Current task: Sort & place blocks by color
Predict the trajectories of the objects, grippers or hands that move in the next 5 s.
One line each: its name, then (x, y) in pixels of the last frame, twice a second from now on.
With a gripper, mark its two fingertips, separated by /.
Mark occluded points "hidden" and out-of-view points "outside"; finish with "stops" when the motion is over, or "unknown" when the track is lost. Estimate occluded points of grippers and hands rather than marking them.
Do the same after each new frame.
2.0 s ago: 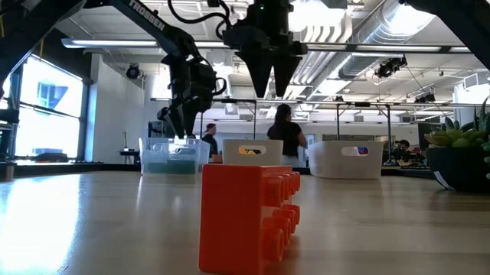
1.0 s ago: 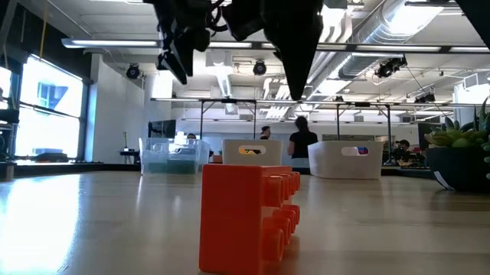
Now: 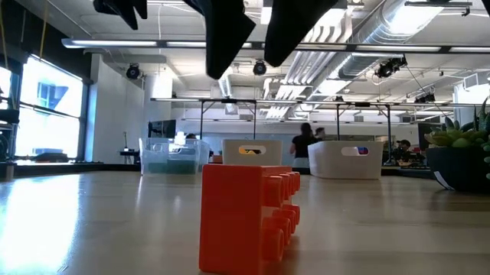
red toy block: (247, 218) (247, 218) (247, 218) (244, 188) (242, 159) (239, 129) (278, 104) (315, 113) hidden hidden hidden
robot's left gripper: (136, 29)/(144, 20) (118, 36)/(126, 27) (112, 48)/(119, 42) (112, 50)/(118, 44) (113, 50)/(117, 42) (113, 45)/(115, 36) (115, 41)/(115, 31) (113, 40)/(117, 31) (111, 38)/(118, 30) (95, 25)/(105, 14) (54, 48)/(52, 38)
robot's right gripper: (274, 63)/(220, 76) (289, 128)/(207, 129) (310, 206)/(210, 189) (249, 198)/(229, 194) (226, 157)/(220, 156) (239, 129)/(240, 128) (277, 103)/(278, 101) (310, 111)/(313, 110) (345, 146)/(347, 145) (334, 144)/(337, 142) (326, 109)/(330, 108)

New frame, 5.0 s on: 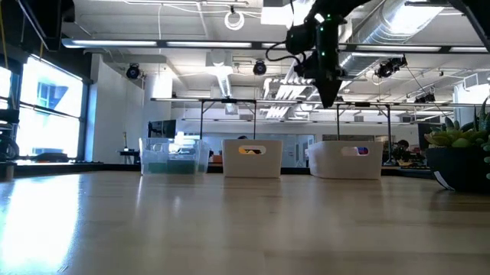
yellow toy block: hidden hidden hidden hidden hidden hidden hidden hidden hidden (30, 153) (163, 122)
robot's left gripper: (54, 48)/(52, 38) (43, 54)/(26, 43) (47, 55)/(16, 45) (32, 52)/outside outside outside outside outside outside (26, 161)/(1, 162) (176, 126)/(172, 127)
robot's right gripper: (326, 109)/(330, 108) (326, 100)/(331, 100) (324, 97)/(329, 97) (316, 91)/(322, 91) (318, 86)/(323, 87) (318, 86)/(322, 86) (318, 86)/(322, 86) (317, 86)/(322, 86) (318, 86)/(322, 86) (317, 85)/(321, 85) (321, 62)/(327, 64)

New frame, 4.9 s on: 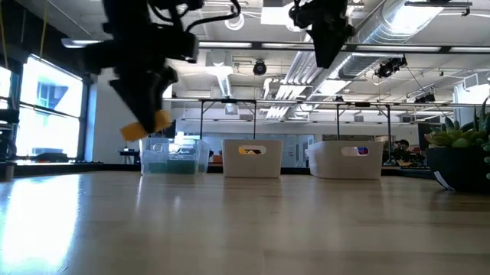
yellow toy block: (145, 125) (219, 110) (242, 90) (244, 107) (248, 110) (251, 129) hidden hidden hidden hidden hidden
robot's left gripper: (154, 130)/(148, 132) (228, 111)/(229, 110) (246, 90)/(249, 89) (247, 110)/(250, 109) (252, 101)/(256, 100) (253, 101)/(259, 98) (254, 87)/(262, 82) (246, 28)/(252, 17) outside (240, 3)/outside (225, 37)/(230, 21)
robot's right gripper: (320, 69)/(325, 69) (324, 44)/(333, 47) (332, 45)/(344, 48) (387, 66)/(406, 68) (474, 60)/outside outside outside outside outside outside outside

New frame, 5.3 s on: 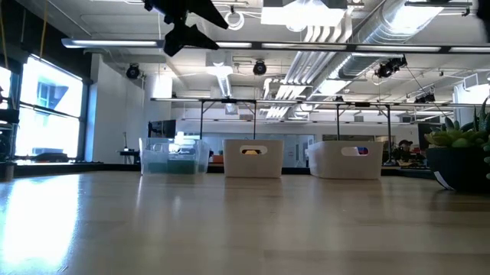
green toy block: hidden (374, 155) (282, 142) (251, 115) (234, 92) (228, 73) (227, 75) (226, 85) (217, 100) (189, 121) (181, 125)
robot's left gripper: (219, 47)/(227, 29) (215, 62)/(224, 42) (212, 77)/(220, 56) (215, 87)/(224, 67) (215, 86)/(226, 67) (220, 85)/(231, 66) (225, 86)/(233, 72) (228, 84)/(231, 79) (214, 100)/(217, 96) (183, 120)/(187, 118) (178, 121)/(182, 120)
robot's right gripper: outside (365, 165)/(371, 163) (283, 152)/(288, 151) (257, 125)/(261, 124) (238, 103)/(242, 101) (227, 77)/(233, 76) (229, 80)/(234, 79) (230, 83)/(236, 81) (228, 82)/(239, 82) (228, 82)/(241, 83) (229, 82)/(244, 84)

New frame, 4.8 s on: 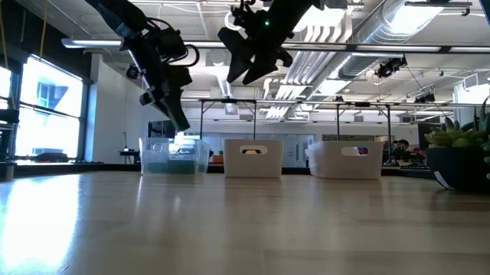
robot's left gripper: (178, 122)/(181, 121) (180, 119)/(186, 117) (198, 93)/(203, 84) (215, 41)/(216, 21) (172, 25)/(168, 2) (141, 48)/(133, 27) (126, 66)/(113, 47) (120, 66)/(106, 47) (119, 56)/(104, 36) (118, 58)/(103, 39) (120, 58)/(105, 42)
robot's right gripper: (229, 81)/(242, 83) (229, 82)/(244, 85) (217, 77)/(230, 85) (229, 27)/(237, 39) outside outside outside/(257, 0) outside/(266, 1) outside/(318, 10) (350, 30)/(353, 44) (368, 70)/(369, 83)

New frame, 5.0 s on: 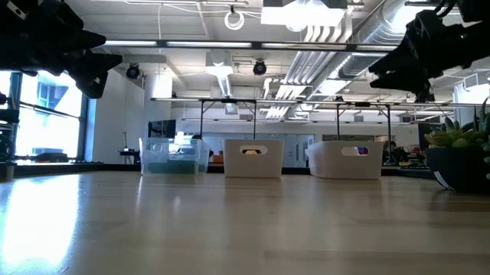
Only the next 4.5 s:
robot's right gripper: (368, 70)/(369, 83) (380, 86)/(377, 100) (380, 93)/(377, 106) stops

